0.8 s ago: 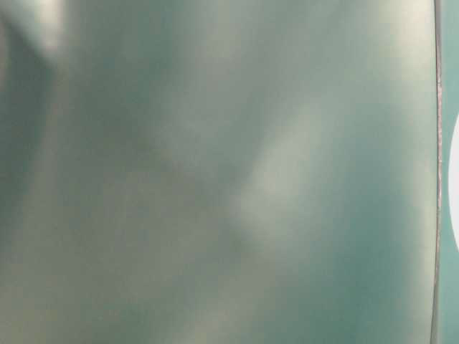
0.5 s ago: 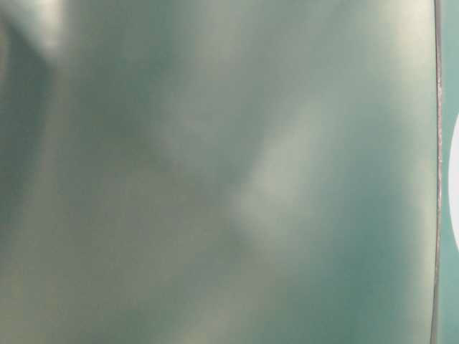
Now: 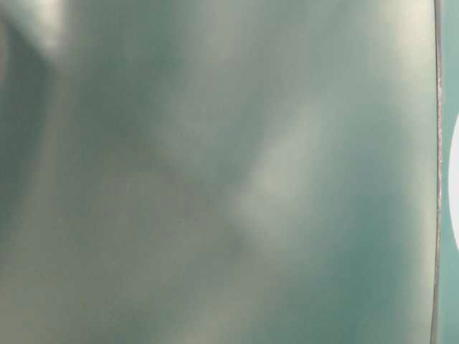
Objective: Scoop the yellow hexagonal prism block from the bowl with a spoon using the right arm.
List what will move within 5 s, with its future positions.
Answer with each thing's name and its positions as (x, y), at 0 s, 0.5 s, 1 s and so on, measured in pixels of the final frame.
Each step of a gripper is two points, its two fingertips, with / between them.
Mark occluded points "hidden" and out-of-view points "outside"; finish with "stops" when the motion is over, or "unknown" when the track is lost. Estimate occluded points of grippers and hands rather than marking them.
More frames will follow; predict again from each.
robot's right gripper: outside outside outside outside outside outside outside outside outside outside (404, 6)/(398, 22)

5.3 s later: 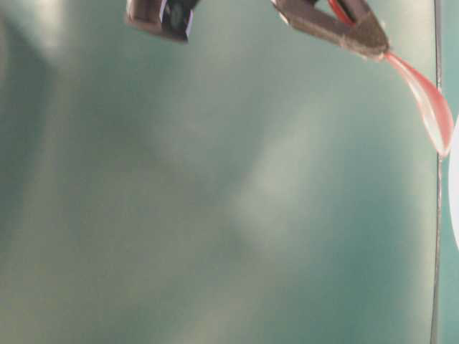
red plastic spoon: (411, 80) (439, 91) (458, 104) (458, 102) (458, 119) (458, 149) (453, 170) (447, 182) (442, 187) (419, 179) (333, 161)
yellow hexagonal prism block: hidden hidden hidden hidden hidden hidden hidden hidden hidden (436, 249) (335, 218)
robot's right gripper: (376, 46)/(374, 55) (430, 84)/(423, 91) (457, 95)/(447, 101) outside outside outside/(449, 157) (450, 169)/(438, 167) (431, 179)/(420, 175) (424, 185)/(414, 180) (412, 173)/(403, 169) (319, 136)/(318, 133)

